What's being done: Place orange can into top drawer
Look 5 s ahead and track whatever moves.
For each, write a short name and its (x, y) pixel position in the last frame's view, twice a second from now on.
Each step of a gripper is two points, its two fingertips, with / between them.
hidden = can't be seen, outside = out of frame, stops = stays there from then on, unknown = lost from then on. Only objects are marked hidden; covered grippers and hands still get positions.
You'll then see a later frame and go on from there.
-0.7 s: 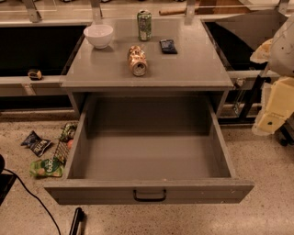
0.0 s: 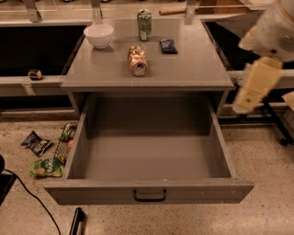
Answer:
robot gripper: (239, 111)/(240, 45) (214, 90)/(223, 36) (189, 70)/(205, 28) (165, 53)/(188, 23) (145, 47)/(176, 26) (132, 45)/(168, 29) (126, 45)/(165, 34) (118, 47)/(161, 45) (114, 53)/(156, 55) (115, 60)/(148, 62) (122, 61)/(147, 63)

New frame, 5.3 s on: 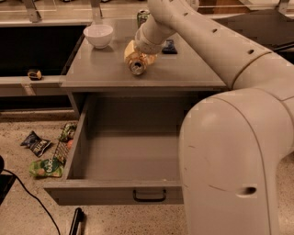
orange can: (139, 59) (144, 54) (140, 55) (133, 61) (122, 79) (114, 96) (115, 111) (116, 126) (119, 142) (120, 147) (122, 152)
robot gripper: (127, 60)/(151, 62) (133, 55)/(156, 59) (129, 55)/(152, 60) (122, 62)/(144, 65) (110, 82)/(130, 80) (102, 100)/(121, 95) (103, 115)/(123, 111) (105, 130)/(125, 127) (107, 145)/(129, 141) (109, 150)/(131, 146) (111, 154)/(133, 150)

